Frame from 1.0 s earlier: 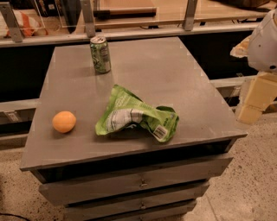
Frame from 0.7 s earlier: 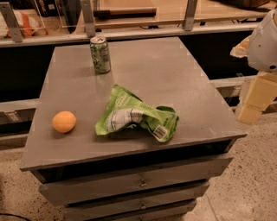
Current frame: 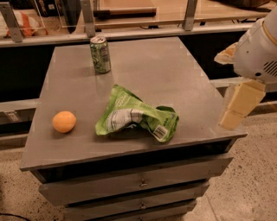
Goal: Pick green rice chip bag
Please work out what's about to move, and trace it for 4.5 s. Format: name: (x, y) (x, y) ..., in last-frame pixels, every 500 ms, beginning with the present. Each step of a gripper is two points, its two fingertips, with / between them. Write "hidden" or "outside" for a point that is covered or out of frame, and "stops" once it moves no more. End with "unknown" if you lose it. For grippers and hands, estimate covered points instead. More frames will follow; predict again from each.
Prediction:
green rice chip bag: (136, 114) (136, 114) (136, 114) (136, 114) (136, 114) (135, 113) (130, 110) (133, 106) (138, 92) (142, 79)
robot gripper with beige fingers: (221, 131)/(215, 60) (193, 138)/(194, 68) (170, 140)/(179, 76) (159, 140)/(169, 81) (151, 138)/(161, 83) (147, 130)/(153, 90) (145, 121)/(147, 98) (147, 109)/(149, 93) (153, 94)/(156, 80) (158, 85)/(162, 71)

